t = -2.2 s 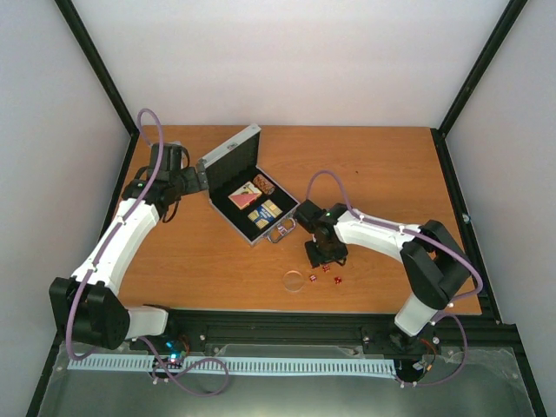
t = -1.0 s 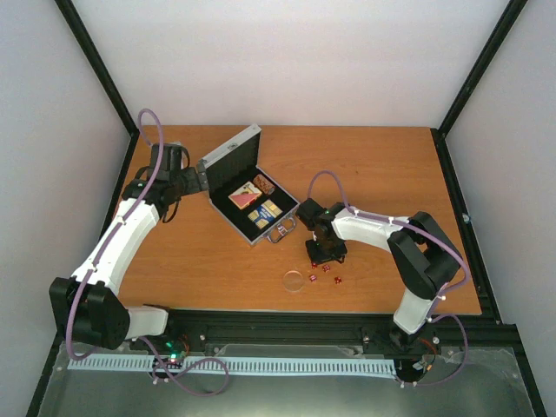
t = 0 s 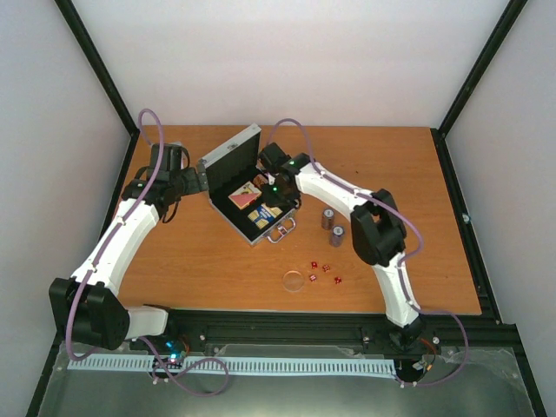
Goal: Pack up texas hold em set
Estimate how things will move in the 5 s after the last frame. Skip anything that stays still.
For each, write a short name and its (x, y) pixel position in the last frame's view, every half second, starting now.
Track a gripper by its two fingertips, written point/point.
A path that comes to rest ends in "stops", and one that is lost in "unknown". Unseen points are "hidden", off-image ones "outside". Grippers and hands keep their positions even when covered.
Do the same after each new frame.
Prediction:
robot's right gripper: (272, 202)/(276, 201) (258, 197)/(262, 196) (259, 200)/(263, 199) (256, 200)/(267, 197) (254, 190)/(272, 184) (294, 241)/(314, 233) (304, 265)/(322, 258) (307, 267)/(319, 263) (312, 268)/(317, 266) (292, 239)/(297, 238) (260, 211)/(264, 210)

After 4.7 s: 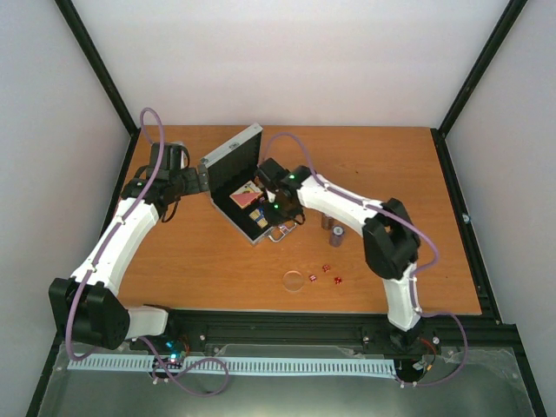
robot's right gripper: (273, 221)/(278, 219) (256, 208)/(260, 207) (253, 206)/(257, 204) (252, 205)/(259, 202) (248, 205)/(266, 197) (251, 207)/(276, 195) (256, 204)/(282, 192) (260, 201)/(286, 189) (258, 202)/(285, 189) (309, 251)/(338, 241) (319, 269)/(340, 263)

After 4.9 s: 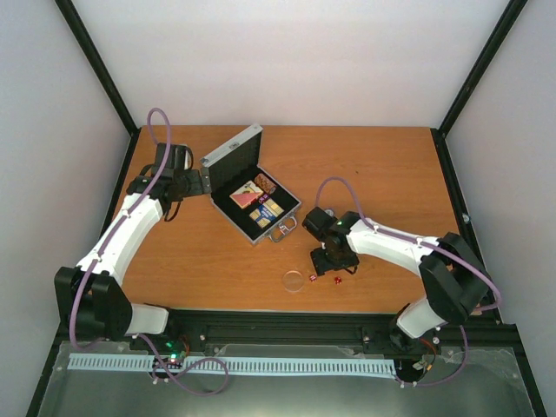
robot's right gripper: (320, 269)/(343, 263) (320, 271)/(335, 266) (323, 268)/(328, 266) (298, 230)/(303, 229) (264, 203)/(268, 201) (254, 203)/(258, 201) (253, 205)/(257, 203) (248, 206)/(259, 202) (255, 197)/(283, 186) (306, 250)/(336, 241) (330, 283)/(350, 279)

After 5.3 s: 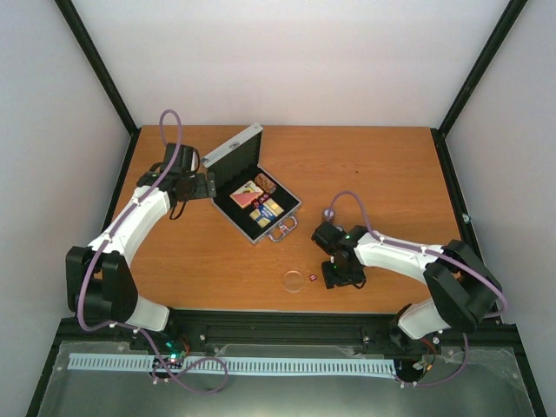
robot's right gripper: (329, 284)/(346, 281) (334, 280)/(339, 279) (316, 247)/(321, 246) (267, 207)/(272, 206) (251, 205)/(255, 204) (247, 207)/(251, 205) (244, 209)/(254, 206) (252, 210)/(263, 206) (296, 274)/(308, 268) (306, 277)/(319, 271) (309, 279)/(319, 274)

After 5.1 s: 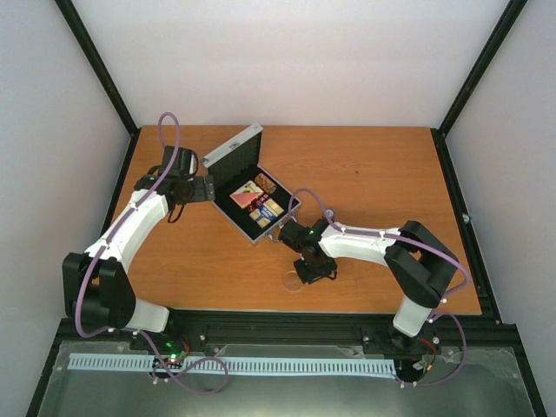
robot's right gripper: (310, 278)/(317, 275) (299, 254)/(303, 252) (267, 208)/(272, 206) (250, 201)/(254, 200) (249, 204)/(253, 202) (246, 206)/(260, 202) (245, 204)/(267, 198) (257, 201)/(285, 192) (259, 197)/(287, 188) (256, 196)/(283, 186) (257, 200)/(283, 188)

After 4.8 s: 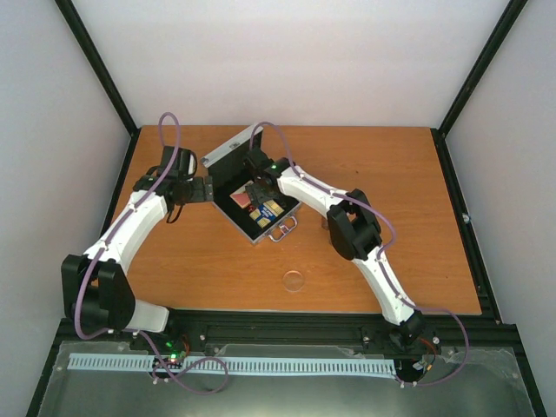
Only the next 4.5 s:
robot's right gripper: (257, 198)/(284, 187) (256, 200)/(282, 189) (253, 205)/(278, 192) (256, 204)/(281, 190) (268, 235)/(295, 217) (281, 287)/(307, 269) (281, 291)/(307, 274) (290, 285)/(305, 275) (277, 261)/(294, 250) (257, 208)/(273, 200)

